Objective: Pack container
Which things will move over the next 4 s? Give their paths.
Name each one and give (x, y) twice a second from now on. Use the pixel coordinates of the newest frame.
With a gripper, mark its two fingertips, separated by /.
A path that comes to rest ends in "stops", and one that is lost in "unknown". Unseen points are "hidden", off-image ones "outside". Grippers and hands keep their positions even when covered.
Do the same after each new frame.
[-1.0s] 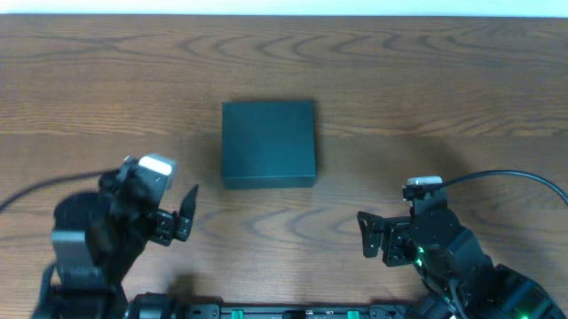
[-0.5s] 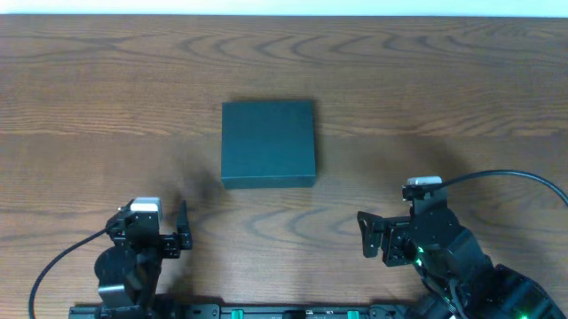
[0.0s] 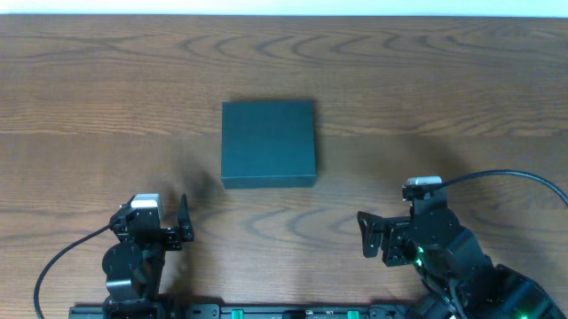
robot's right gripper: (358, 214)/(407, 209) (358, 214)/(407, 209) (358, 214)/(407, 209) (403, 197)/(451, 208) (412, 209)/(460, 216) (402, 219)/(447, 226) stops

